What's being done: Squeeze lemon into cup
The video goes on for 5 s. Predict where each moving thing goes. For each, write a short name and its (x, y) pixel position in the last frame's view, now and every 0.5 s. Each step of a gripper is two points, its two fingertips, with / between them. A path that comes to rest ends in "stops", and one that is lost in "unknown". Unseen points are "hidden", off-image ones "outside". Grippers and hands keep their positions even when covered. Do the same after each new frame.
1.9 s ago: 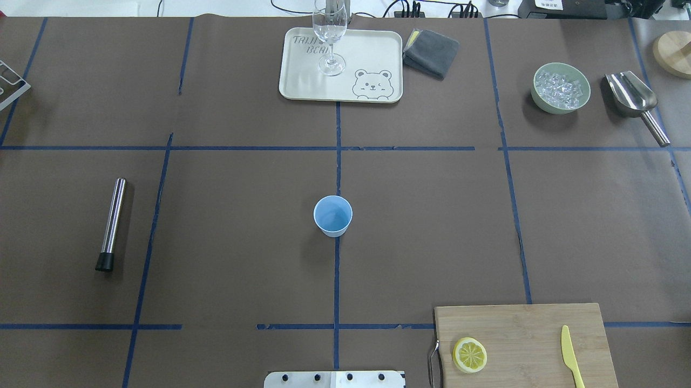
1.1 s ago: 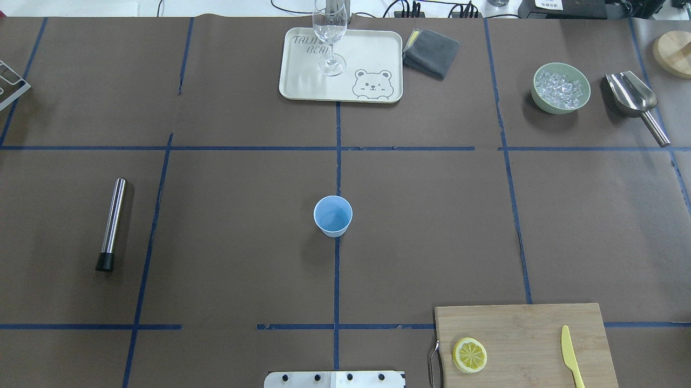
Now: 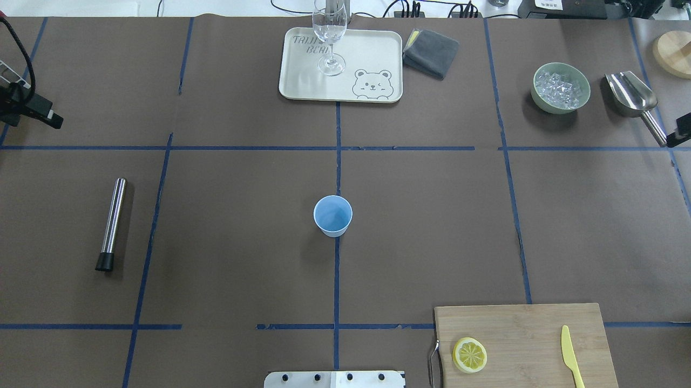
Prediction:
robot's left gripper: (19, 122)/(59, 125) (42, 131)/(85, 135) (62, 143)/(105, 147) (67, 145)/(110, 149) stops
robot's right gripper: (663, 144)/outside (544, 186)/(588, 200) (482, 248)/(527, 262) (455, 301)/(501, 308) (436, 331)/(482, 334) (438, 335)/(483, 338) (445, 338)/(490, 341) (444, 345)/(489, 348) (445, 346)/(486, 349) (450, 345)/(480, 347) (450, 344)/(480, 346)

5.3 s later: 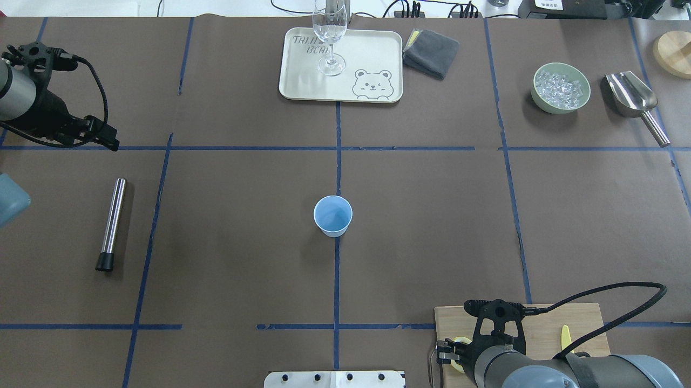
lemon slice: (468, 352) (466, 351) (466, 346) (456, 319) (437, 287) (397, 244) (357, 201) (341, 200) (330, 201) (330, 210) (333, 218)
robot's right gripper: (449, 344)/(477, 346) (449, 343)/(477, 346) (452, 338)/(480, 341) (450, 317)/(479, 321) (426, 269)/(453, 276) (389, 215)/(414, 224) (345, 189)/(370, 199) (320, 183)/(346, 193) (320, 189)/(346, 198) (319, 197)/(345, 206) (318, 198)/(349, 209)

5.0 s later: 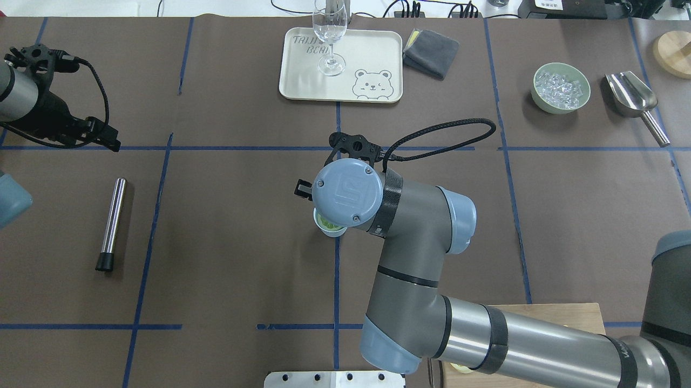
steel muddler with black tip: (111, 224) (111, 224) (111, 224) (111, 224) (111, 224) (111, 224) (111, 224) (111, 224) (111, 224) (112, 208) (115, 173)
robot's left gripper: (74, 142)/(116, 147) (74, 143)/(116, 147) (94, 163)/(134, 166) (104, 183)/(143, 184) (93, 192)/(132, 193) (92, 194)/(132, 195) (92, 196)/(131, 197) (95, 200)/(134, 201) (104, 203)/(129, 203) (112, 202)/(124, 203) (107, 176)/(119, 176)
robot's right gripper: (318, 198)/(349, 209) (313, 196)/(355, 210) (334, 186)/(378, 197) (385, 156)/(431, 161) (436, 124)/(484, 127) (464, 108)/(512, 110) (467, 105)/(515, 108) (467, 104)/(516, 107) (468, 104)/(517, 106) (469, 102)/(518, 105) (495, 99)/(544, 102)

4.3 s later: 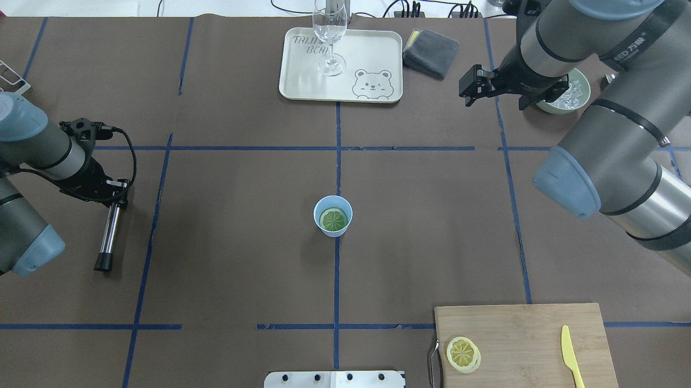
steel muddler with black tip: (110, 224) (114, 189) (117, 154) (120, 119) (150, 91) (177, 66) (203, 54) (240, 80) (269, 128) (308, 176) (323, 187)
robot's left gripper: (111, 203)/(125, 204) (112, 196)/(123, 197) (104, 145)/(117, 146) (111, 96)/(125, 98) (148, 60)/(162, 62) (170, 38)/(182, 41) (194, 26)/(206, 29) (230, 50)/(244, 53) (257, 105)/(272, 108) (303, 154)/(318, 159) (315, 167)/(330, 171)
robot's right gripper: (468, 103)/(517, 106) (475, 99)/(524, 102) (534, 102)/(583, 102) (593, 105)/(643, 102) (659, 112)/outside outside outside outside outside stops

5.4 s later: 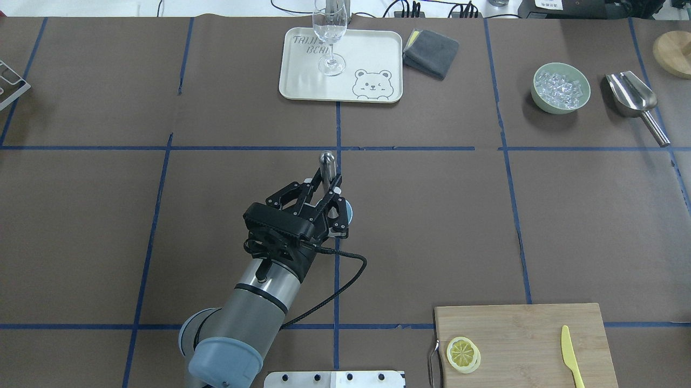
steel muddler with black tip: (330, 191) (331, 189) (331, 190) (331, 193) (331, 196) (331, 192) (333, 177) (327, 152) (280, 132) (204, 137) (147, 162)
robot's left gripper: (323, 170)/(338, 174) (325, 168)/(339, 172) (326, 168)/(340, 172) (325, 171)/(339, 175) (323, 175)/(336, 179) (323, 174)/(337, 178) (324, 158)/(339, 162) (323, 128)/(338, 135) (287, 104)/(299, 114) (195, 111)/(205, 122) (155, 140)/(165, 149)

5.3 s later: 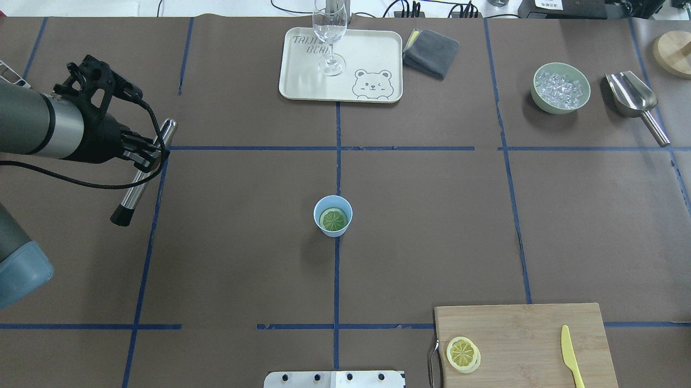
steel muddler with black tip: (145, 172) (126, 184) (105, 194) (85, 204) (75, 210) stops
robot's left gripper: (154, 148)/(165, 156) (131, 160)/(143, 165) (103, 180)/(117, 182) (78, 186)/(92, 187) (73, 188)/(87, 190) (70, 190)/(85, 192) (55, 182)/(99, 188) (41, 151)/(88, 158) (7, 115)/(53, 123) outside outside

